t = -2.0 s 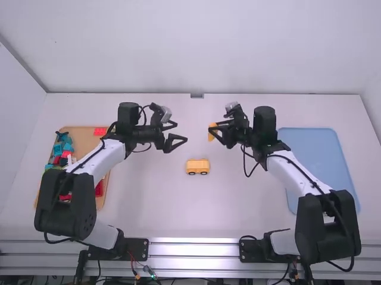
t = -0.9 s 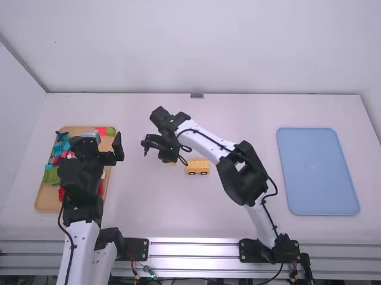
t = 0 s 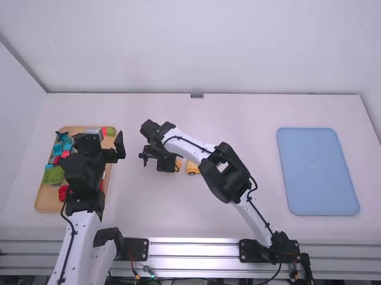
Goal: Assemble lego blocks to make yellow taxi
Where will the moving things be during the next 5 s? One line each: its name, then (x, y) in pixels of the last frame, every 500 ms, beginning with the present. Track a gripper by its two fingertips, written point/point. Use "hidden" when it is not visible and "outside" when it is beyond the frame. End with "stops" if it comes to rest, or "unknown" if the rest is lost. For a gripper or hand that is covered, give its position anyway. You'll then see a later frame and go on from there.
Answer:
small yellow lego brick: (174, 165) (174, 165) (174, 165) (174, 165) (174, 165) (174, 165) (174, 166) (174, 165) (177, 159) (184, 158) (189, 160)
robot's left gripper: (93, 132)/(121, 132) (107, 125)/(133, 134) (147, 131)/(156, 151) (172, 149)/(171, 172) (172, 155)/(171, 173) (173, 158)/(173, 171) (173, 159)/(173, 170) (174, 163)/(174, 169) (175, 153)/(175, 159) (185, 155)/(186, 161) (190, 158)/(190, 164)
robot's right gripper: (168, 171)/(170, 153) (166, 164)/(171, 144) (186, 148)/(197, 128) (200, 161)/(208, 140) (203, 162)/(210, 142) (203, 162)/(210, 142) (203, 162)/(210, 142) (203, 161)/(211, 141) (206, 173)/(212, 150) (204, 175)/(207, 153) (198, 177)/(198, 156)

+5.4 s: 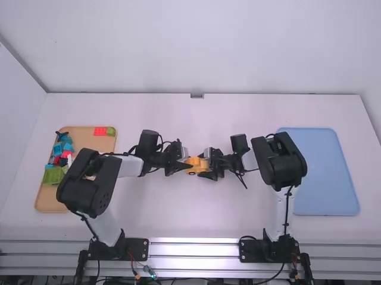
small yellow lego brick: (192, 162) (193, 162) (198, 164) stops
robot's left gripper: (191, 159)/(192, 165) (193, 158)/(194, 164) (198, 161)/(198, 168) (197, 161)/(197, 167) (199, 160)/(200, 167) (200, 161)/(200, 167) (200, 160)/(200, 166) (200, 160)/(200, 166) (200, 160)/(200, 167) (199, 161)/(199, 169) (195, 156)/(196, 167)

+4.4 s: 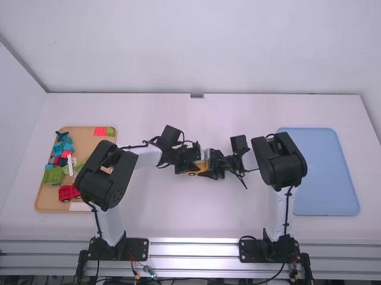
small yellow lego brick: (198, 164) (198, 164) (200, 161) (219, 148) (256, 161) (292, 175) hidden hidden hidden (310, 176) (310, 176)
yellow lego car base with wheels: (198, 167) (198, 167) (200, 164) (219, 151) (255, 163) (291, 175) hidden hidden (307, 176) stops
robot's left gripper: (199, 161)/(199, 169) (197, 158)/(198, 169) (173, 141)/(176, 162) (151, 127)/(163, 144) (130, 131)/(149, 134) (131, 132)/(151, 133) (136, 117)/(158, 122) (119, 115)/(143, 119) (114, 139)/(132, 140) (121, 162)/(129, 162) (124, 165)/(125, 165)
robot's right gripper: (198, 174)/(198, 161) (198, 174)/(198, 161) (198, 173)/(198, 161) (223, 146)/(229, 135) (296, 149)/(310, 149) (301, 162)/(325, 170) (291, 149)/(319, 155) (271, 132)/(300, 131) (272, 139)/(292, 139) (270, 160)/(279, 160) (273, 163)/(274, 163)

